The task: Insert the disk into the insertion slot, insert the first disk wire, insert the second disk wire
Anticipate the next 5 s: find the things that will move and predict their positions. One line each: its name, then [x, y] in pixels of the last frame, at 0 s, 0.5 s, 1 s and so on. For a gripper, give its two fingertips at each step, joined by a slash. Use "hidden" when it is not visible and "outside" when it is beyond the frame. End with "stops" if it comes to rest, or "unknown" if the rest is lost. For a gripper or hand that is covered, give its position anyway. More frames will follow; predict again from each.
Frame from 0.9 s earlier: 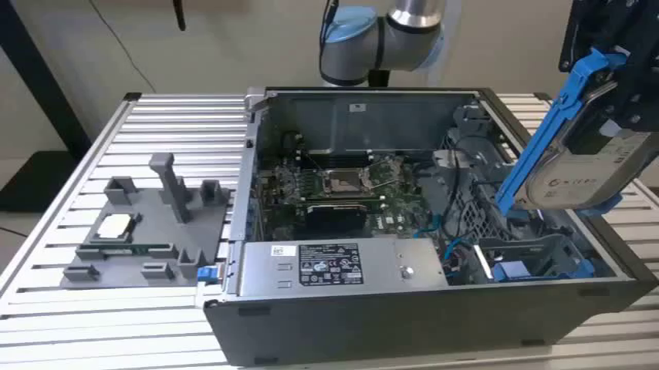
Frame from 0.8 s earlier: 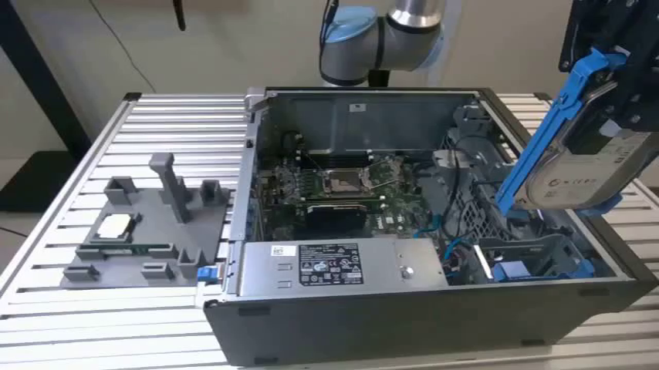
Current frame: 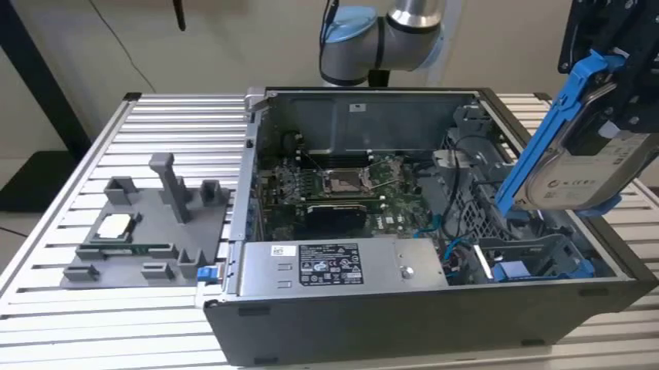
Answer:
hard disk in blue caddy: [592, 143] [590, 146] [587, 149] [585, 153] [583, 156] [581, 159] [578, 164] [576, 167] [573, 170] [571, 174] [569, 178]
gripper: [563, 135]/[579, 152] [561, 138]/[577, 155] [558, 142]/[575, 159] [556, 145]/[572, 162] [554, 148]/[570, 165] [552, 151]/[568, 169] [550, 154]/[566, 171] [549, 157]/[564, 174] [547, 160]/[561, 177] [544, 164]/[559, 181] [542, 167]/[556, 185]

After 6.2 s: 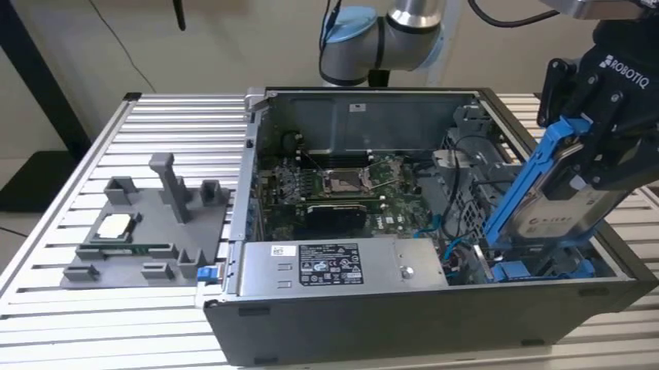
hard disk in blue caddy: [565, 191] [564, 195] [562, 199] [559, 203] [557, 206] [555, 209] [552, 213] [550, 217] [544, 226] [531, 245] [519, 264]
gripper: [542, 179]/[556, 196] [540, 184]/[554, 201] [539, 188]/[552, 206] [537, 192]/[549, 210] [537, 194]/[549, 212] [535, 197]/[548, 214] [533, 201]/[545, 219] [529, 207]/[540, 225] [525, 213]/[536, 230] stops

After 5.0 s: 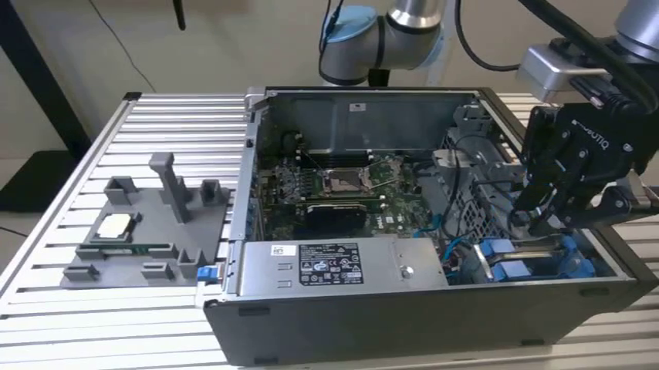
gripper: [524, 209]/[539, 233] [527, 204]/[542, 227] [530, 200]/[546, 223] [530, 199]/[546, 222] [530, 199]/[546, 222] [530, 197]/[546, 220] [531, 193]/[547, 216] [527, 187]/[542, 209] stops

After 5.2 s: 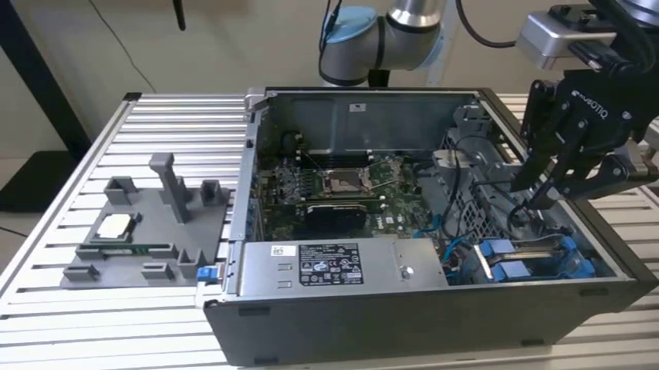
gripper: [523, 184]/[538, 206] [521, 182]/[535, 204] [520, 182]/[533, 203] [519, 182]/[532, 203] [518, 182]/[532, 204] [517, 183]/[531, 204] [515, 180]/[528, 201] [512, 175]/[525, 195] stops

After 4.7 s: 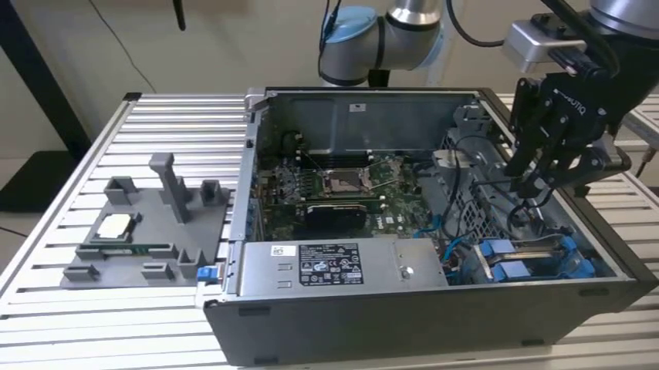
gripper: [512, 175]/[526, 195] [514, 174]/[527, 194] [511, 169]/[524, 189] [513, 173]/[521, 186] [515, 176]/[520, 185] [518, 180]/[522, 187] [519, 181]/[523, 187] [519, 181]/[523, 187] [520, 182]/[524, 189] [523, 187]/[527, 193] [526, 192]/[530, 198]

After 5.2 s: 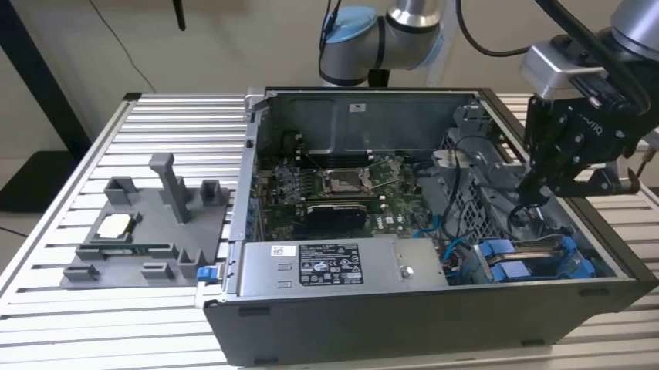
gripper: [526, 194]/[531, 200] [528, 200]/[533, 206] [532, 205]/[536, 212] [533, 208]/[538, 215] [535, 212]/[539, 219] [536, 215]/[541, 222] [538, 218]/[543, 225] stops

